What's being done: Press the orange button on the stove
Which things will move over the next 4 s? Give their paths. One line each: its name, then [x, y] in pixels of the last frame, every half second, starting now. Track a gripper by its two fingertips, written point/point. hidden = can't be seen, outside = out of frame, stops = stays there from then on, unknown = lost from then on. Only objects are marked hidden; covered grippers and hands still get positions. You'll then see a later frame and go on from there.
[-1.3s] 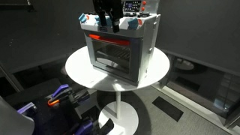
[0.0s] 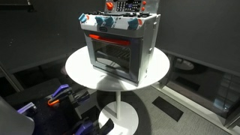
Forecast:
black robot gripper: [118, 0]/[130, 3] outside outside [147, 2]/[156, 4] [147, 2]/[156, 4] [147, 2]/[156, 4] [146, 0]/[154, 1] outside outside

